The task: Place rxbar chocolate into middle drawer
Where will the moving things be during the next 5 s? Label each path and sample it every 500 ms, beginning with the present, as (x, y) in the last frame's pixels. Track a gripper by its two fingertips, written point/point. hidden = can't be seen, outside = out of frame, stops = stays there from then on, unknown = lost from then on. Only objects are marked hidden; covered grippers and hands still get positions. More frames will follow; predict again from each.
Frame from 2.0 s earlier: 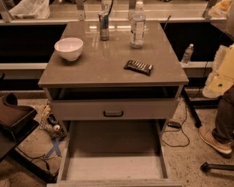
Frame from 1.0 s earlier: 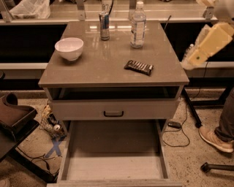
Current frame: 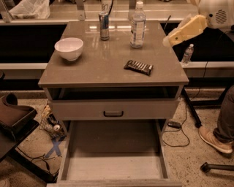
robot gripper with yellow fingers: (165, 43)/(188, 0) (160, 46)/(183, 5) (147, 56)/(167, 22) (137, 67)/(156, 36) (136, 73)/(154, 44) (135, 76)/(152, 51) (135, 79)/(150, 57) (134, 77)/(148, 58) (135, 72)/(144, 60) (136, 70)/(142, 61) (136, 70)/(142, 61)

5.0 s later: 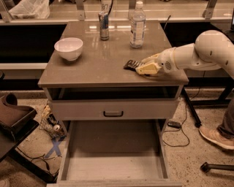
dark chocolate RXBAR: (138, 68) (138, 68) (138, 68) (144, 44) (150, 20) (153, 7) (152, 15) (156, 53) (154, 78) (147, 95) (141, 112)
robot gripper with yellow fingers: (136, 70)/(142, 61) (136, 70)/(142, 61) (136, 70)/(142, 61) (143, 48)/(149, 38) (149, 26)/(157, 15) (153, 14)/(162, 1) (153, 22)/(161, 5) (157, 62)/(164, 44) (154, 87)/(160, 69) (147, 104)/(152, 87) (139, 121)/(144, 104)

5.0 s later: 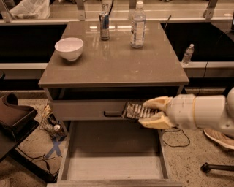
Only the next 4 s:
dark chocolate RXBAR: (141, 112) (128, 130) (121, 141) (120, 143) (117, 144) (111, 145) (107, 147) stops
robot gripper with yellow fingers: (139, 121)/(144, 104) (126, 139)/(131, 123) (120, 149)/(124, 134) (118, 151)/(122, 137) (115, 151)/(119, 138) (110, 152)/(114, 140) (106, 153)/(109, 142) stops

